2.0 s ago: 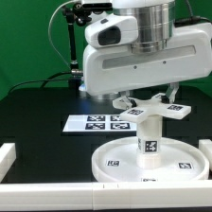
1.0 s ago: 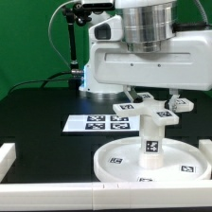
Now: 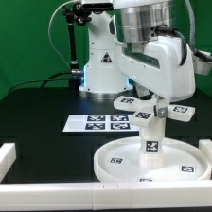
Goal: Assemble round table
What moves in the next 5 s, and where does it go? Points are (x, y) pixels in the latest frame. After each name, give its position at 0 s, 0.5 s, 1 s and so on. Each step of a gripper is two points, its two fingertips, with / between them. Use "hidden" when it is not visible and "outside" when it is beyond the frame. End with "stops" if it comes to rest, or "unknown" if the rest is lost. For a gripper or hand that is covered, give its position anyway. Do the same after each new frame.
gripper: (148, 107)/(160, 115) (151, 106)/(157, 116) (153, 106)/(155, 116) (158, 90)/(165, 101) (152, 95)/(174, 103) (149, 91)/(187, 94) (143, 91)/(185, 87) (142, 94)/(178, 86) (152, 96)/(175, 87) (163, 99)/(165, 88) (158, 102)/(158, 91)

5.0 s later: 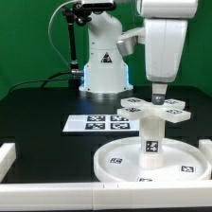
gripper: (158, 102)/(158, 91) (152, 112)/(153, 99) (151, 119)/(152, 105) (150, 117)/(151, 106) (146, 116)/(155, 107) (141, 114)/(161, 108) (141, 113)/(166, 110) (141, 111)/(168, 113) (143, 110)/(166, 114) (149, 110)/(160, 115) (153, 109)/(154, 115)

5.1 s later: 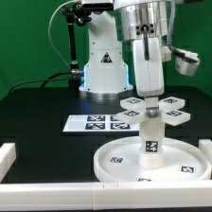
gripper: (153, 109)/(154, 115) (156, 95)/(162, 102) (154, 96)/(168, 101) (142, 99)/(178, 99) (138, 102)/(179, 98) (136, 104)/(172, 97) (142, 105)/(162, 96) (147, 109)/(154, 99) (162, 110)/(151, 100) (159, 111)/(149, 101) (159, 110)/(160, 100)

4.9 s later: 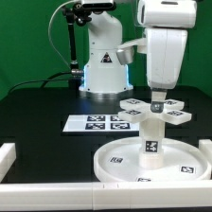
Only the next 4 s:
white cross-shaped table base: (153, 111) (153, 111) (153, 111) (152, 111) (148, 111) (146, 112) (150, 110) (151, 110) (152, 109)
white cylindrical table leg: (152, 142) (152, 142) (152, 142) (151, 142) (146, 143) (145, 143) (148, 141) (150, 140) (151, 139)
white round tabletop: (153, 164) (153, 164) (153, 164) (152, 164) (147, 164) (146, 164) (149, 163) (150, 162) (151, 161)
gripper: (158, 110)/(158, 100) (155, 111)/(156, 102) (149, 115)/(152, 105) (146, 120)/(149, 109) (145, 118)/(148, 110) (143, 118)/(149, 110) (139, 115)/(158, 111) (141, 112)/(166, 111) (140, 110)/(167, 112)

